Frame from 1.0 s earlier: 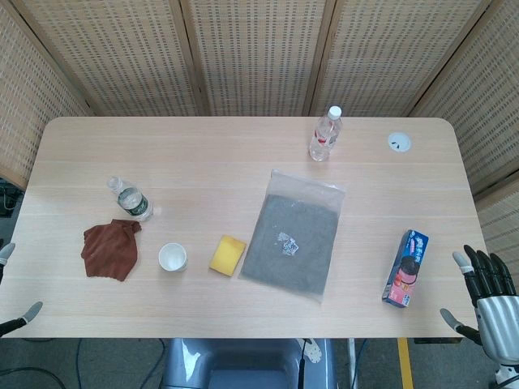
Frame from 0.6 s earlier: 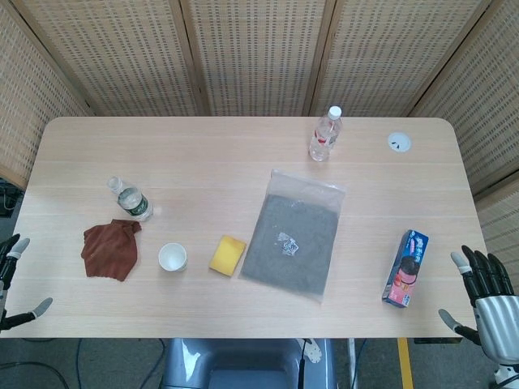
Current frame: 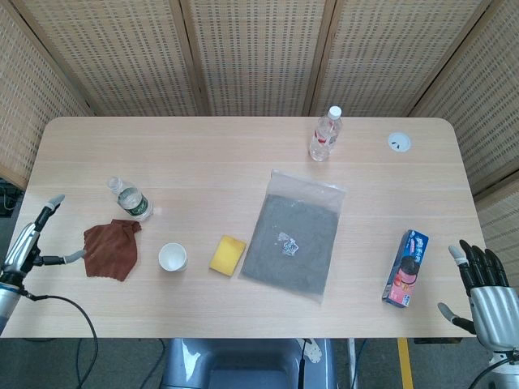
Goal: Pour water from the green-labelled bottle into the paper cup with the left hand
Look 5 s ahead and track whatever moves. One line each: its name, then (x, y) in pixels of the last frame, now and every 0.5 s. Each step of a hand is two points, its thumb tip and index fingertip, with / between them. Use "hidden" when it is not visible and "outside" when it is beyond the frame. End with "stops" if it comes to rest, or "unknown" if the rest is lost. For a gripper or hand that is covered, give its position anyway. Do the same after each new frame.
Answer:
green-labelled clear bottle: (132, 200) (132, 200) (132, 200) (134, 201) (133, 195) (126, 196) (115, 208) (112, 230) (113, 234) (116, 230) (119, 226)
left robot hand: (85, 252)/(63, 195) (111, 216)/(87, 172) (132, 212)/(109, 170) (148, 208)/(127, 165) (144, 204)/(126, 164) (137, 206)/(136, 182) (126, 218)/(126, 193) (116, 244)/(125, 216) (115, 248)/(129, 222) (121, 246)/(135, 221) (125, 242)/(140, 220)

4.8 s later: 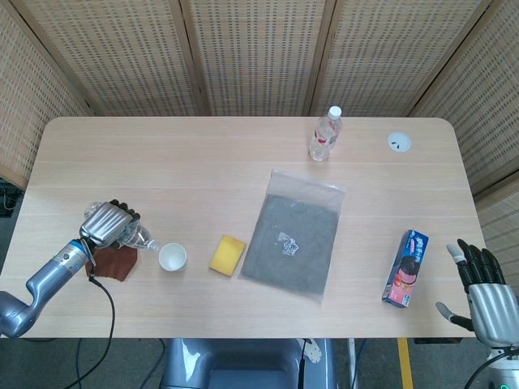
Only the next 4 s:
green-labelled clear bottle: (118, 226) (120, 225) (123, 226) (124, 214) (130, 203) (143, 202) (152, 212) stops
left robot hand: (124, 243)/(139, 220) (126, 241)/(141, 221) (130, 241)/(144, 220) (136, 225)/(139, 202) (145, 213)/(143, 189) (155, 215)/(155, 190) (165, 221)/(164, 198) (165, 224)/(161, 187) (163, 229)/(148, 182)

